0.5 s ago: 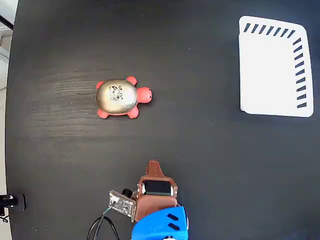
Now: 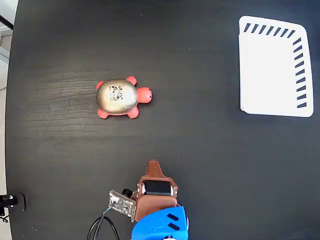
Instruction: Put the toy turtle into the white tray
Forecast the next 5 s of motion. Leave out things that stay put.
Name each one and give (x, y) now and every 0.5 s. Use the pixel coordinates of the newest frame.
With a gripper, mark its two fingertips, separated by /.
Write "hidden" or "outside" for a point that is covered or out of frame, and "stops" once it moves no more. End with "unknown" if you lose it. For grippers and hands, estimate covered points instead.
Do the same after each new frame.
red toy turtle with gold shell: (122, 97) (122, 97) (122, 97) (122, 97) (122, 97) (122, 97) (122, 97) (122, 98) (122, 98) (125, 102) (153, 93)
brown gripper on blue arm: (153, 160)/(154, 164) (147, 159)/(147, 162) (139, 155)/(140, 159) (124, 134)/(126, 142) (112, 99)/(116, 121) (105, 72)/(114, 114) (109, 68)/(116, 114) (112, 74)/(117, 115) (114, 80)/(119, 115) (118, 84)/(121, 119) (145, 69)/(147, 111)

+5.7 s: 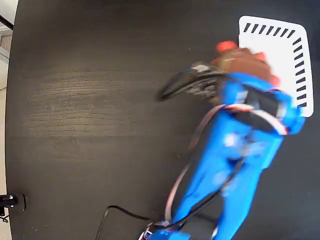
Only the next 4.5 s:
red toy turtle with gold shell: (242, 71) (278, 76) (279, 79) (275, 76) (273, 68) (272, 61) stops
brown gripper on blue arm: (244, 49)/(231, 89) (287, 58)/(266, 90) (289, 62)/(269, 91) (285, 64)/(265, 92) (283, 65)/(262, 91) (280, 66)/(260, 91) (201, 99)/(194, 114) (159, 131)/(159, 139) (155, 148)/(156, 153) (157, 157)/(157, 161)

